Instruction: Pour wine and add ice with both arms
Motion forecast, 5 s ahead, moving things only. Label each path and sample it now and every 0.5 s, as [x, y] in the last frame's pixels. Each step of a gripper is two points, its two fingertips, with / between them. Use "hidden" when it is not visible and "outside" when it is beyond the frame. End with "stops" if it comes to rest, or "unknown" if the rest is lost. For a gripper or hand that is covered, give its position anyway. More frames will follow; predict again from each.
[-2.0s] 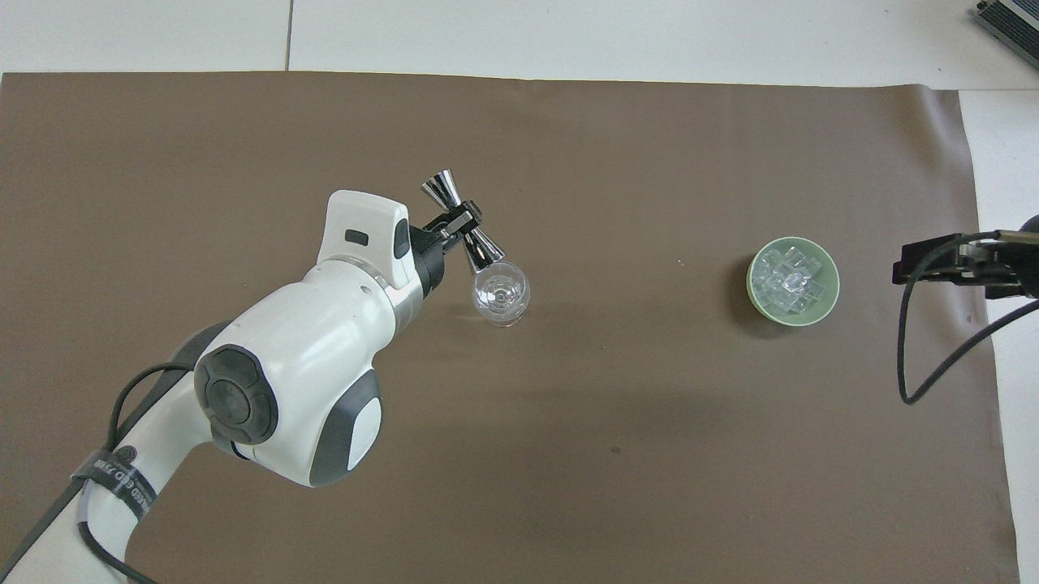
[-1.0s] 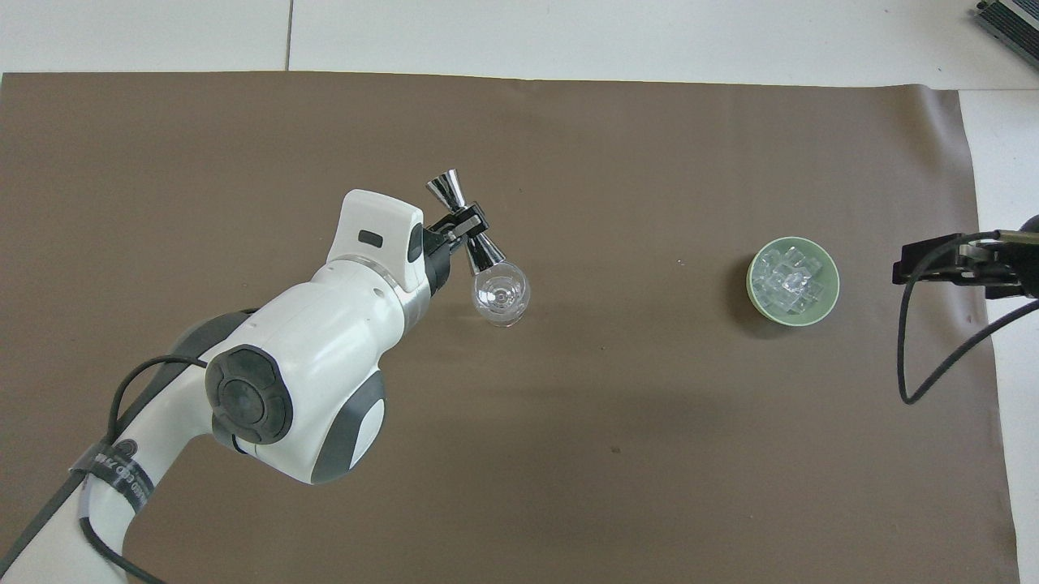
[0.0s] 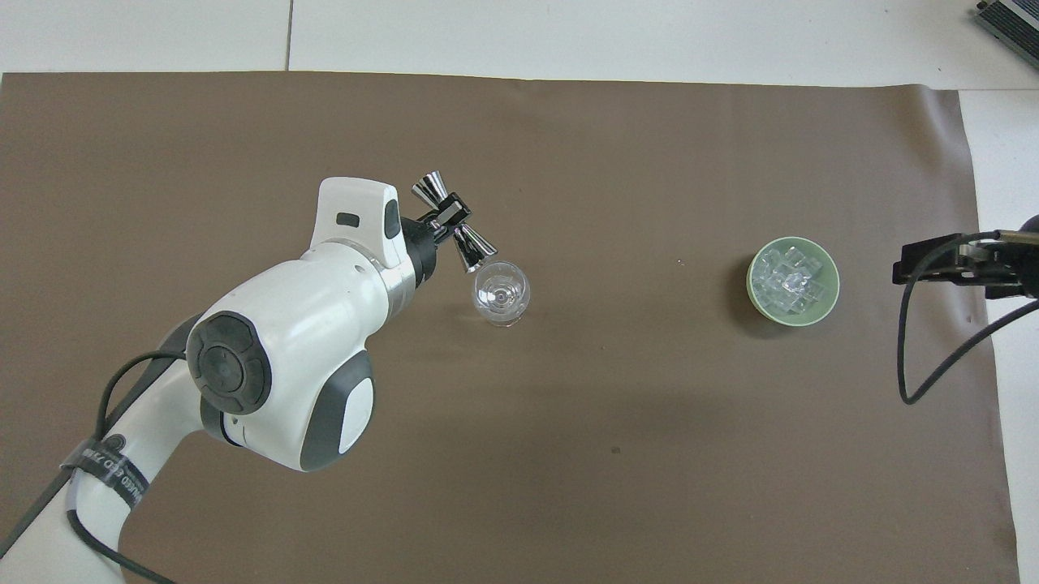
steel jigger: [453, 221] [433, 222] [397, 223] [343, 217] [291, 207] [259, 201] [228, 196] [226, 203] [225, 224] [220, 249] [218, 261]
robot's left gripper: [465, 206]/[455, 216] [447, 206]/[439, 218] [397, 198]/[392, 212] [342, 199]/[339, 215] [301, 191]/[302, 208] [255, 192]/[259, 210] [244, 191]/[250, 206] [238, 195]/[245, 208] [247, 217]/[255, 229] [230, 239]/[239, 250] [232, 250]/[241, 261]

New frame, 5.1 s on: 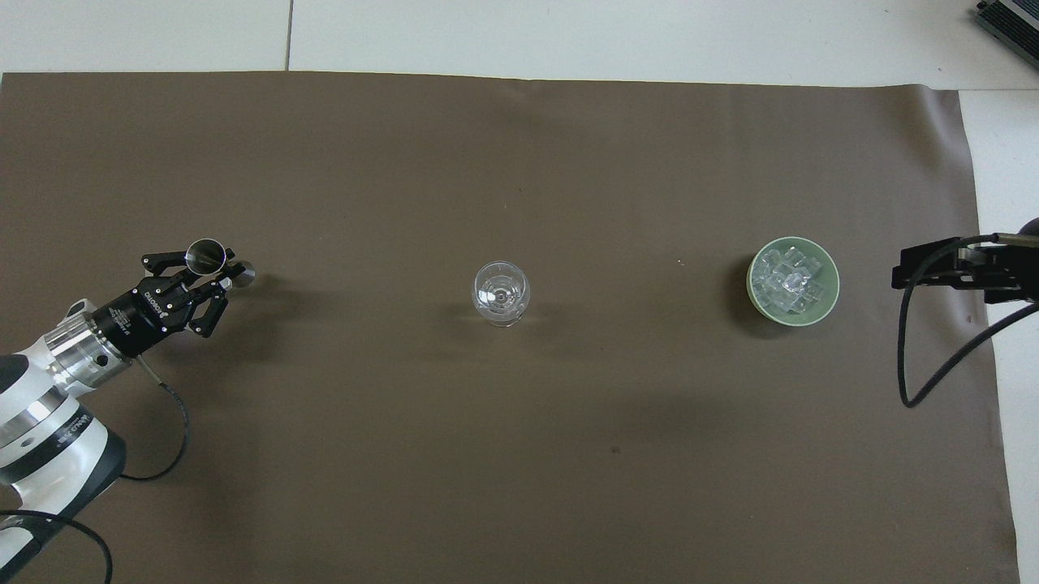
robot's left gripper: [231, 251]/[240, 263] [233, 256]/[242, 267] [236, 260]/[245, 271] [236, 265]/[245, 276] [238, 266]/[247, 277] [238, 265]/[246, 276] [236, 264]/[245, 276] [233, 262]/[245, 277] [227, 257]/[244, 279] [200, 252]/[236, 299] [177, 265]/[209, 316]

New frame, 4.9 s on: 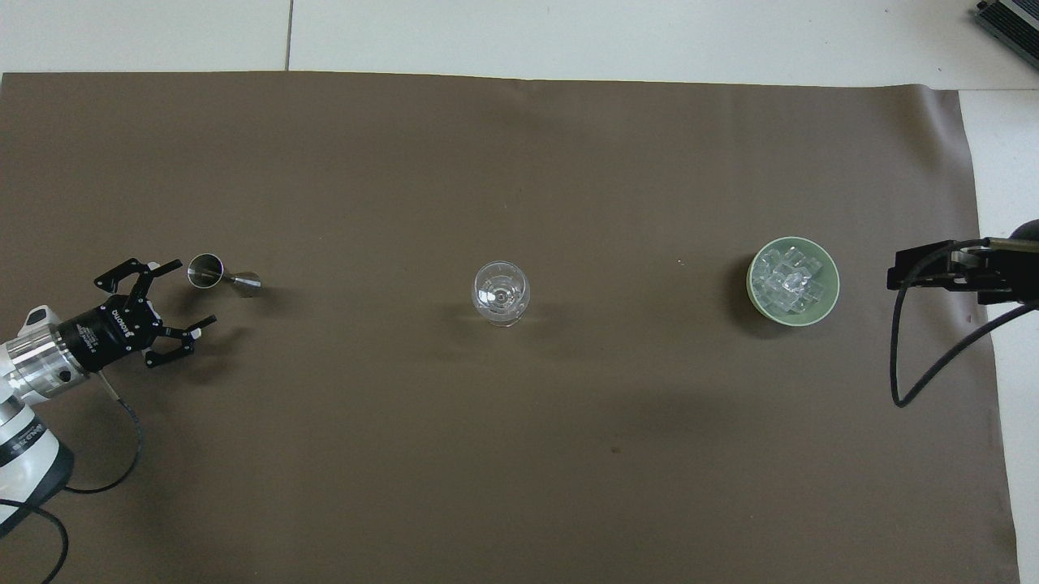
robot's left gripper: [180, 263]/[212, 313] [168, 272]/[189, 328] [146, 276]/[150, 333] [129, 265]/[112, 320] [136, 238]/[95, 284] [142, 196]/[72, 226] [113, 196]/[20, 217] [91, 199]/outside [136, 255]/[43, 264] [98, 268]/[3, 276] [86, 270]/outside
robot's right gripper: [980, 292]/[895, 279] [981, 293]/[895, 280] [979, 287]/[894, 274] [961, 290]/[879, 282] [957, 298]/[876, 293] [943, 288]/[864, 286] [932, 288]/[855, 287] [915, 289]/[840, 287] [870, 278]/[804, 284] [845, 277]/[785, 284] [835, 278]/[778, 284]

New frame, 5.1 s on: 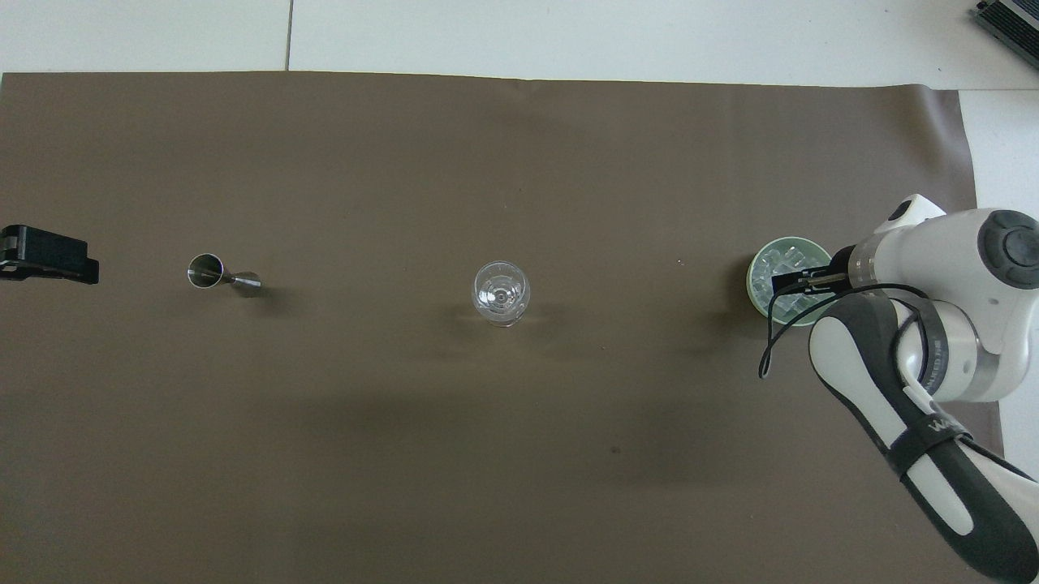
clear ice cube: [781, 289] [781, 289] [781, 289] [781, 289] [781, 289] [779, 289] [778, 288] [804, 274] hidden hidden hidden
robot's right gripper: [834, 277]/[778, 284] [825, 282]/[775, 288] [815, 282]/[779, 286] [814, 282]/[779, 286] [809, 282]/[774, 287] [805, 285]/[772, 289] [798, 285]/[780, 287] [821, 273]/[801, 275] [860, 282]/[837, 282] [860, 295]/[835, 293] [738, 299]/[714, 293]

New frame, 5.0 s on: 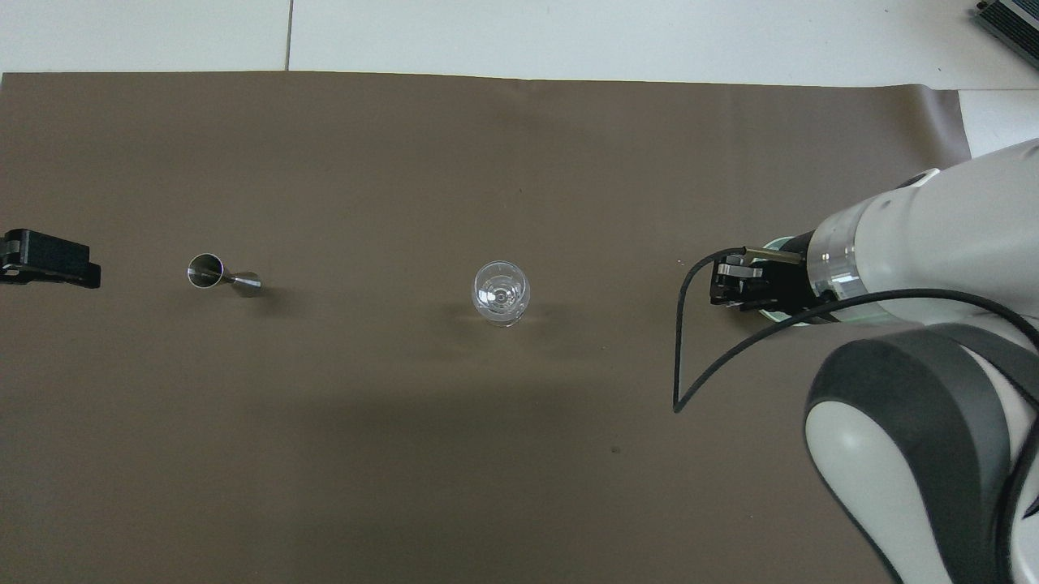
robot's left gripper: [89, 276]/outside [89, 276]/outside [89, 276]/outside [92, 277]/outside [88, 278]/outside [86, 278]/outside [89, 288]/outside [94, 290]/outside stops
robot's right gripper: [738, 299]/[714, 293] [608, 283]/[586, 272] [544, 263]/[524, 252] [519, 290]/[499, 280] [514, 284]/[494, 274] [508, 289]/[488, 279] [509, 287]/[486, 277] [522, 292]/[475, 270] [592, 254]/[523, 233] [684, 239]/[612, 214] [775, 247]/[696, 224]

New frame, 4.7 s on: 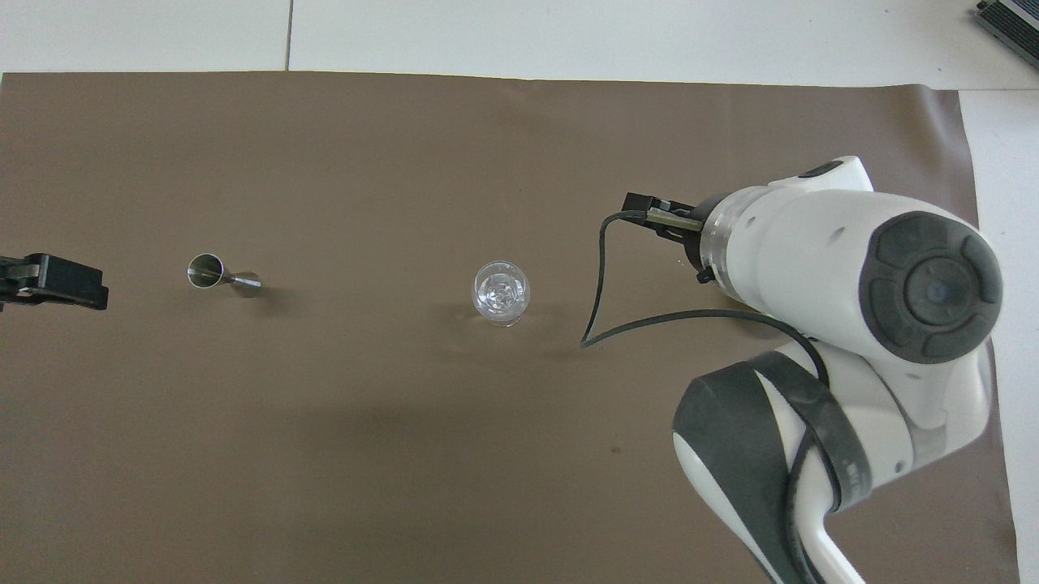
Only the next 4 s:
robot's right gripper: [716, 234]/[643, 210] [798, 255]/[717, 232] [905, 252]/[817, 233] [1001, 272]/[912, 254] [1018, 272]/[929, 255] [1009, 282]/[920, 266] [1015, 313]/[923, 297] stops

